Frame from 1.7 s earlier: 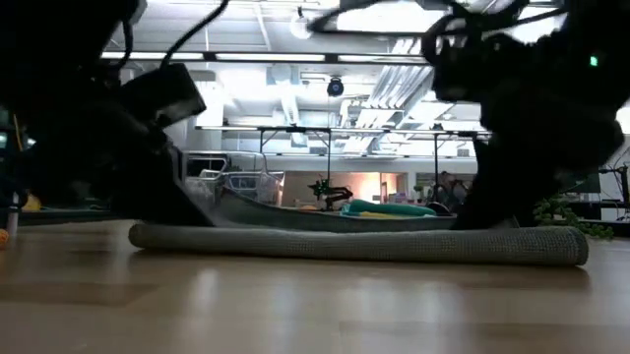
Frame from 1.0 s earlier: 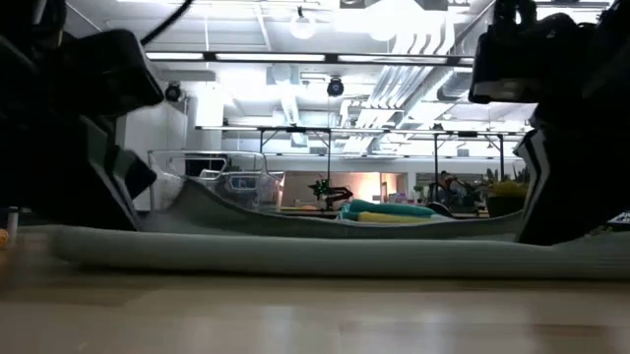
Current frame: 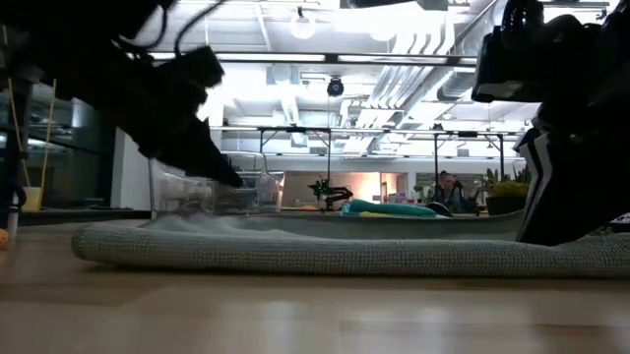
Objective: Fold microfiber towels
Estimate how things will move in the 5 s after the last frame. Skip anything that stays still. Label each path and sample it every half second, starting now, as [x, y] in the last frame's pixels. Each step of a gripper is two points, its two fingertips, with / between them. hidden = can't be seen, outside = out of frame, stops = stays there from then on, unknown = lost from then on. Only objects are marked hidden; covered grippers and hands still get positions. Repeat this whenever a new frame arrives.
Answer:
gray microfiber towel: [369, 245] [371, 244] [373, 243] [375, 243] [377, 243] [377, 246] [376, 250] [377, 252] [380, 252] [382, 253] [386, 252]
robot's left gripper: [240, 169]/[240, 169] [202, 125]/[202, 125] [106, 199]/[106, 199] [135, 231]/[135, 231] [156, 231]/[156, 231] [231, 200]/[231, 200] [249, 180]/[249, 180] [213, 133]/[213, 133] [132, 222]/[132, 222] [196, 227]/[196, 227] [234, 212]/[234, 212]
robot's right gripper: [521, 257]/[521, 257] [520, 154]/[520, 154] [566, 236]/[566, 236] [433, 156]/[433, 156] [376, 190]/[376, 190] [386, 264]/[386, 264] [403, 286]/[403, 286] [410, 194]/[410, 194] [397, 199]/[397, 199] [336, 208]/[336, 208] [242, 272]/[242, 272]

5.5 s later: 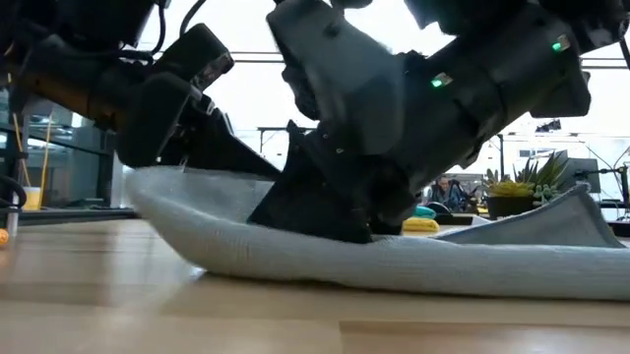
gray microfiber towel: [388, 251] [380, 263] [380, 263] [377, 255] [374, 245] [368, 239] [364, 238] [362, 238] [362, 238] [362, 238] [371, 238]
robot's left gripper: [281, 161]/[281, 161] [254, 103]/[254, 103] [200, 86]/[200, 86] [250, 225]/[250, 225] [234, 232]/[234, 232] [239, 227]/[239, 227] [243, 180]/[243, 180] [194, 29]/[194, 29] outside outside outside
robot's right gripper: [261, 301]/[261, 301] [289, 243]/[289, 243] [503, 213]/[503, 213] [575, 234]/[575, 234] [479, 251]/[479, 251] [458, 241]/[458, 241] [484, 140]/[484, 140] [541, 154]/[555, 163] [513, 233]/[543, 243] [499, 247]/[532, 256] [501, 248]/[522, 249]

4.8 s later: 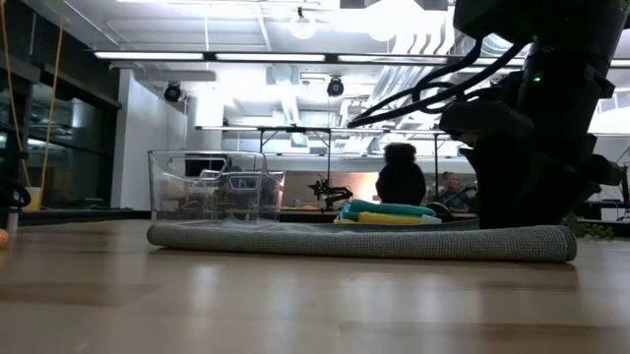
gray microfiber towel: [362, 238] [384, 237] [482, 225] [482, 214] [458, 200] [441, 205] [421, 214] [415, 222] [409, 229] stops
robot's left gripper: outside outside outside outside [249, 80]/[249, 80] [302, 170]/[302, 170] [303, 179]/[303, 179] [304, 177]/[304, 177] [273, 111]/[273, 111] outside outside
robot's right gripper: [485, 244]/[517, 250] [524, 249]/[525, 249] [577, 194]/[578, 194] [527, 161]/[527, 161] [451, 132]/[451, 132] [403, 145]/[403, 145] [377, 161]/[377, 161] [347, 127]/[359, 144] [375, 107]/[391, 120] [389, 92]/[399, 108] [355, 4]/[358, 25]

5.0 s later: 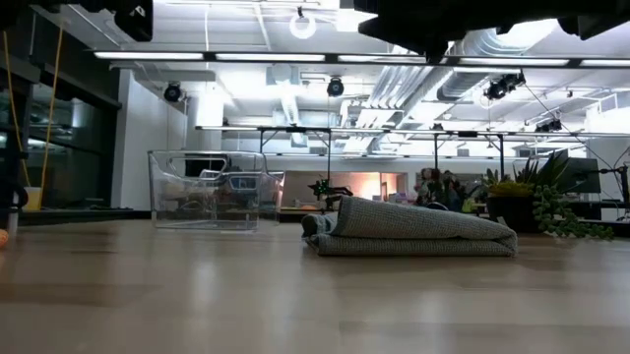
gray microfiber towel: [409, 229] [409, 229] [409, 229] [409, 229] [409, 229] [409, 226] [405, 226] [416, 223] [400, 213] [393, 201] [388, 197]
robot's right gripper: [355, 4]/[358, 25] [355, 9]/[358, 29] [356, 15]/[358, 33] [357, 48]/[365, 76] [454, 182]/[475, 188] [452, 238]/[476, 236] [441, 249]/[463, 247] [467, 231]/[467, 230] [404, 197]/[404, 197] [391, 179]/[391, 179] [381, 182]/[381, 182]

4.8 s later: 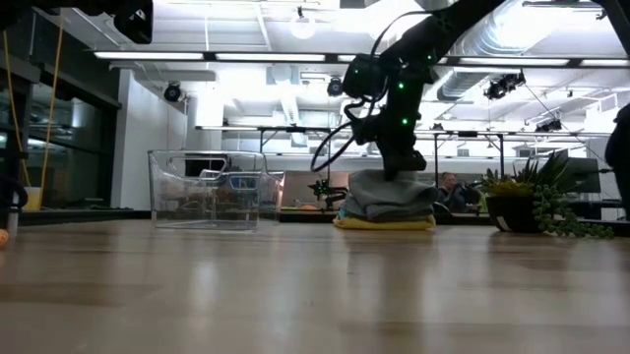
robot's right gripper: [387, 180]/[387, 180] [377, 181]/[376, 176] [383, 167]/[384, 154] [362, 122]/[368, 123] [375, 4]/[371, 24] [376, 10]/[371, 29] [376, 10]/[371, 29] [375, 9]/[372, 22] [578, 120]/[577, 121] outside outside

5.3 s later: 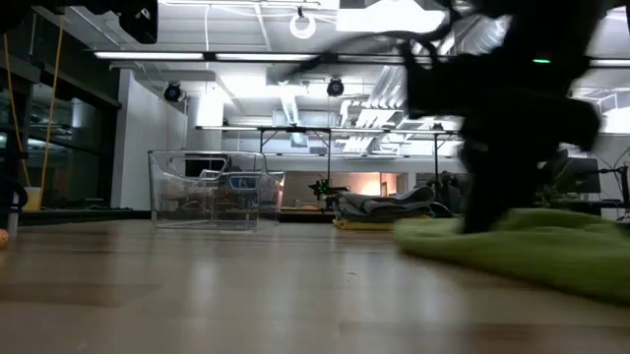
green microfiber towel: [551, 250] [536, 250] [520, 250] [514, 250] [515, 250] [519, 235] [527, 197] [499, 192] [471, 188] [443, 183] [441, 177]
robot's left gripper: outside outside outside outside outside outside outside outside [266, 10]/outside [306, 35]/outside [309, 11]/outside
robot's right gripper: [466, 244]/[466, 244] [390, 138]/[390, 138] outside outside outside outside [480, 84]/[480, 84] [333, 61]/[333, 61] [307, 70]/[307, 70] [298, 21]/[298, 21] outside

